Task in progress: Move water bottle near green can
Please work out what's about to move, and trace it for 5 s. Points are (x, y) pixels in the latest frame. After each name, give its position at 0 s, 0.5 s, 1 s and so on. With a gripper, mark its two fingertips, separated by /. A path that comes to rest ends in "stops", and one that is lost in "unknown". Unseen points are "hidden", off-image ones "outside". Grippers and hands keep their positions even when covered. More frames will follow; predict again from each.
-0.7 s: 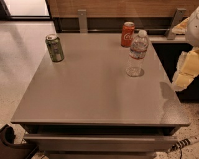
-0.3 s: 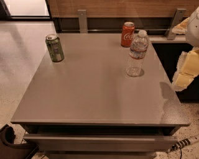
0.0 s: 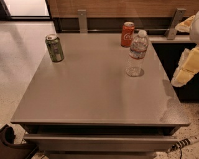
clear plastic water bottle: (137, 55) (137, 55) (137, 55) (137, 55) (137, 55) (137, 55) (137, 54) (136, 54) (132, 51) (122, 44) (103, 31)
robot gripper with yellow fingers: (174, 84)/(176, 28) (166, 72)/(175, 22) (155, 67)/(167, 26) (144, 67)/(157, 34) (137, 68)/(149, 39) (133, 64)/(144, 42) (131, 57)/(139, 46) (130, 57)/(137, 46) (126, 53)/(134, 43) (116, 46)/(124, 35) (96, 34)/(103, 22)

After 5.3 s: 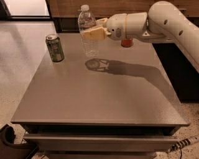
clear plastic water bottle: (88, 32) (80, 36) (74, 41) (71, 43) (69, 44) (70, 43) (76, 40) (76, 41) (75, 43) (74, 45) (73, 44)
robot gripper with yellow fingers: (81, 34)/(88, 24) (74, 37)/(80, 29) (68, 42)/(74, 34) (65, 45)/(71, 36) (63, 46)/(68, 35) (63, 45)/(68, 34) (70, 40)/(75, 31) (70, 40)/(75, 32) (69, 43)/(74, 34) (68, 45)/(73, 36) (67, 45)/(72, 36)

